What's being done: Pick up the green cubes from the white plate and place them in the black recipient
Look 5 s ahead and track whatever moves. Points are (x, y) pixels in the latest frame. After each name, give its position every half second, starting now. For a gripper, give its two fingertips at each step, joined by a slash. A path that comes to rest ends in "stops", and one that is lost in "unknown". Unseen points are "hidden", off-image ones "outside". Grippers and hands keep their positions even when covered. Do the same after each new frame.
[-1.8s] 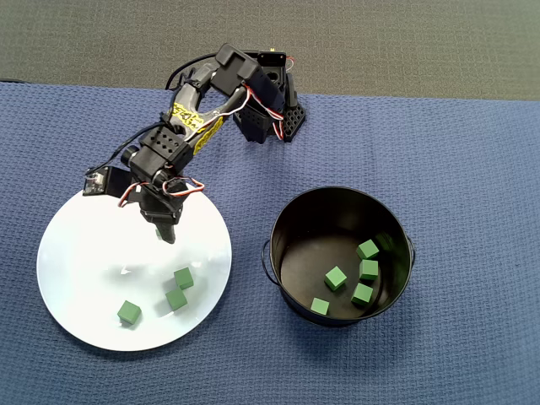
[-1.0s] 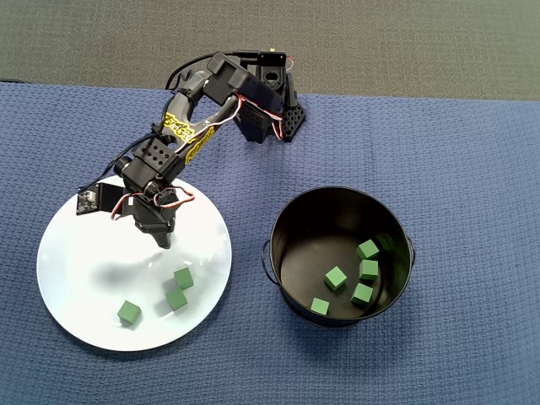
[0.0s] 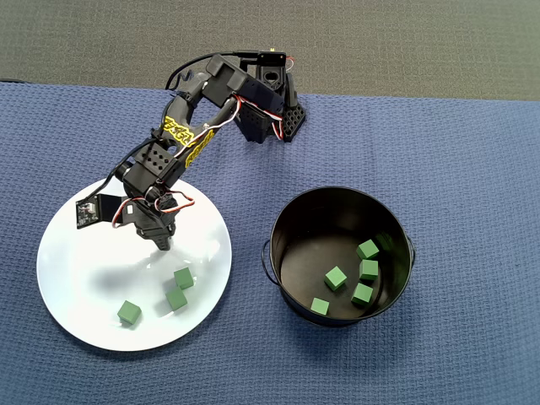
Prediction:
green cube: (362, 294) (362, 294) (362, 295) (362, 296) (356, 300) (349, 305) stops
gripper: (165, 227)/(167, 240) (166, 223)/(167, 226) (196, 211)/(195, 213) (343, 245)/(345, 248) (254, 245)/(260, 261) (182, 238)/(189, 256) (172, 251)/(179, 271) (177, 262)/(184, 280) (181, 264)/(189, 280) (182, 265)/(184, 269) (182, 253)/(183, 256)

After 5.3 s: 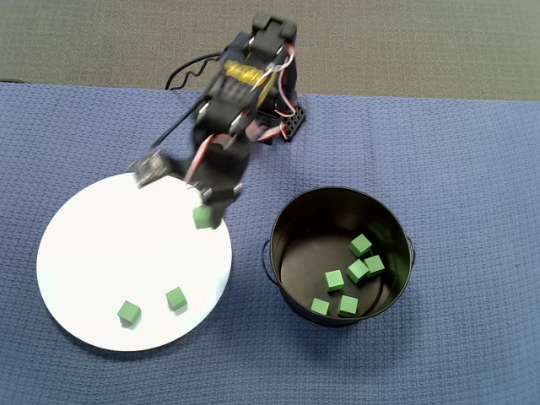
green cube: (204, 217) (317, 238) (339, 252) stops
gripper: (205, 217)/(206, 220) (326, 223)/(329, 225) (278, 233)/(306, 255) (213, 256)/(222, 274) (192, 270)/(204, 306) (186, 277)/(196, 311) (177, 280)/(185, 311) (169, 279)/(176, 300) (168, 284)/(178, 304) (168, 288)/(176, 304) (171, 288)/(174, 296)

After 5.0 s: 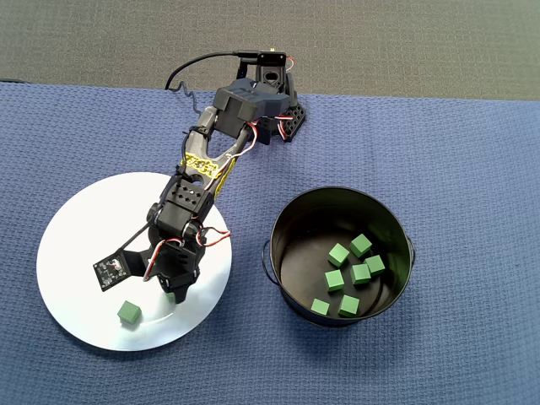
green cube: (360, 273) (360, 273) (361, 278) (363, 285) (364, 292) stops
green cube: (175, 293) (177, 255) (212, 246) (268, 254) (324, 262) (346, 266) stops
green cube: (129, 312) (129, 312) (129, 312) (129, 312) (129, 312) (129, 312) (129, 312) (129, 312) (128, 311) (126, 311) (124, 300)
gripper: (171, 288)/(174, 296) (171, 279)/(172, 282) (219, 213)/(220, 215) (342, 225)/(352, 230) (262, 243)/(290, 264) (154, 264)/(175, 286) (112, 285)/(136, 304) (113, 296)/(136, 313) (116, 304)/(136, 320) (111, 311)/(125, 321) (112, 310)/(114, 312)

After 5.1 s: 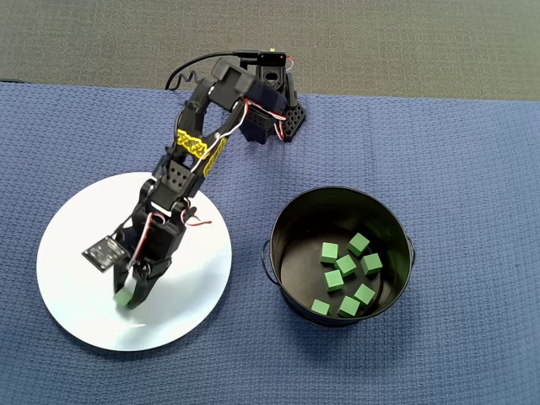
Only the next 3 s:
green cube: (124, 297) (152, 230) (281, 222) (331, 252) (330, 274) stops
green cube: (334, 280) (334, 280) (334, 280) (340, 288) (344, 294) stops
gripper: (115, 306)/(117, 308) (140, 238)/(141, 240) (289, 205)/(290, 206) (329, 222)/(345, 239) (255, 195)/(255, 196) (256, 183)/(256, 183) (254, 184)/(254, 184)

